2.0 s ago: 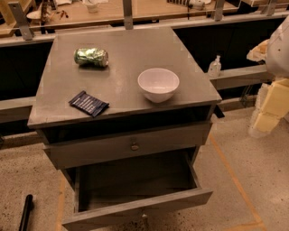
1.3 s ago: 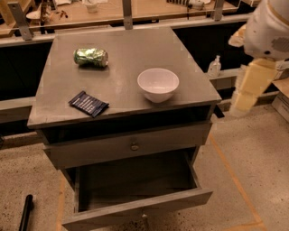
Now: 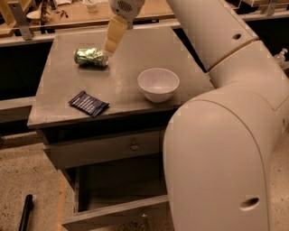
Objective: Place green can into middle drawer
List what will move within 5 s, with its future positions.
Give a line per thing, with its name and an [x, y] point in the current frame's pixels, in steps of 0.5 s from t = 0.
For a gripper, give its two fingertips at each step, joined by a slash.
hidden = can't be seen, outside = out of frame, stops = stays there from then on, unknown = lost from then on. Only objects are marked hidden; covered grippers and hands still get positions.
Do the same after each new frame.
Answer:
green can: [91, 58] [91, 58] [91, 58] [91, 58] [91, 58] [91, 58] [91, 58] [91, 58] [90, 60] [86, 59] [89, 52]
robot gripper: [107, 55]/[121, 19] [97, 50]/[115, 20] [95, 52]/[111, 22] [86, 58]/[98, 27] [78, 64]/[86, 32] [72, 70]/[77, 37] [72, 78]/[77, 44] [76, 82]/[79, 48] [76, 77]/[78, 51] [72, 67]/[74, 51] [73, 54]/[77, 41]

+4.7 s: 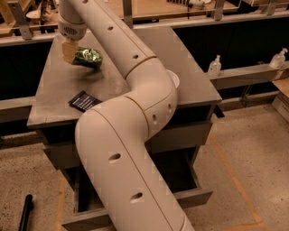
green can: [84, 57] [92, 49] [105, 47] [115, 46] [113, 46] [106, 35] [87, 13] [70, 3] [66, 10] [35, 59] [21, 81]
robot gripper: [69, 62]/[72, 49] [76, 49]/[80, 38] [88, 43]/[93, 33] [98, 41]/[103, 31] [95, 40]/[101, 30] [87, 27]/[92, 17] outside outside outside [0, 67]/[9, 37] [0, 72]/[5, 42]

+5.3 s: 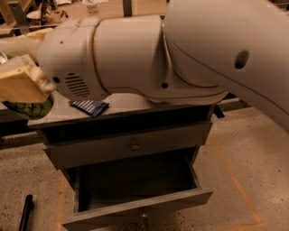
green can: [18, 86] [53, 122] [96, 145] [118, 146] [139, 148] [155, 149] [158, 150] [165, 155] [172, 161] [176, 166] [177, 172]
robot gripper: [0, 77]/[0, 47] [30, 119]/[56, 92] [84, 143]/[105, 120] [108, 144]/[127, 124] [133, 146]/[148, 128] [150, 147]/[164, 131] [154, 148]/[166, 133] [161, 154]/[173, 140] [168, 160]/[179, 147] [173, 166]/[183, 154] [173, 172]/[183, 160]

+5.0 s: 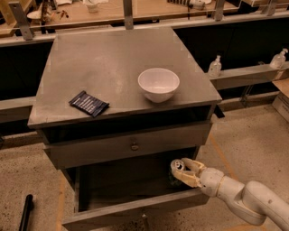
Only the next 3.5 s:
green can: [177, 172] [177, 173] [178, 173] [180, 175] [180, 183] [181, 181] [182, 180] [182, 179]
robot gripper: [173, 172]/[183, 160] [174, 172]/[184, 160] [175, 171]/[185, 161] [175, 173]/[188, 160] [172, 179]/[194, 157] [177, 181]/[201, 157] [182, 184]/[209, 156] [193, 185]/[221, 158]

